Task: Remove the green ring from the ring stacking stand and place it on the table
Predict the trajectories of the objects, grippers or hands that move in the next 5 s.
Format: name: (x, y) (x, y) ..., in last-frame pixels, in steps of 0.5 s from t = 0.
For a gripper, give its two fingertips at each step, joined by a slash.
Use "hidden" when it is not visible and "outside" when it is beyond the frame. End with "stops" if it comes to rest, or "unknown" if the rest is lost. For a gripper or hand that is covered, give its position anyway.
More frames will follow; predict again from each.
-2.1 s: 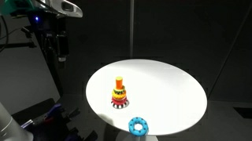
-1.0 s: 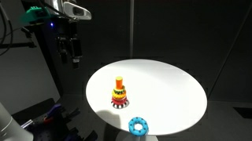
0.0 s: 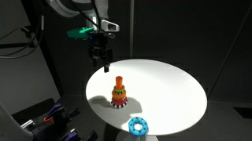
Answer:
gripper: (106, 73)/(95, 68) (113, 71)/(104, 66) (114, 72)/(104, 66) (118, 78)/(108, 72) (120, 84)/(111, 78) (121, 88)/(112, 83) (123, 90)/(114, 84) (125, 89)/(115, 84) (125, 89)/(115, 84) (120, 91)/(111, 85) (117, 91)/(108, 85)

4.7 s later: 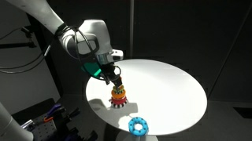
green ring: (119, 88) (119, 88) (119, 89) (119, 89) (119, 88) (120, 87) (121, 86) (119, 79) (118, 72) (112, 73) (108, 76)
gripper: (118, 91)/(108, 85) (117, 92)/(108, 86) (118, 92)/(109, 86) (119, 93)/(110, 87) (121, 93)/(111, 87) (120, 93)/(114, 89) (121, 92)/(115, 88) (120, 86)/(114, 82) (118, 78)/(112, 74) (112, 75)/(106, 72) (107, 81)/(101, 77)

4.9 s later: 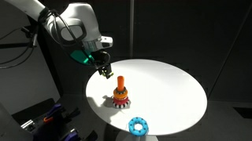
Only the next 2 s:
green ring: (108, 74) (108, 81) (106, 89) (100, 95) (91, 98)
gripper: (108, 78)/(102, 75) (107, 88)/(101, 84) (109, 92)/(103, 88) (110, 95)/(102, 89) (104, 96)/(96, 90)

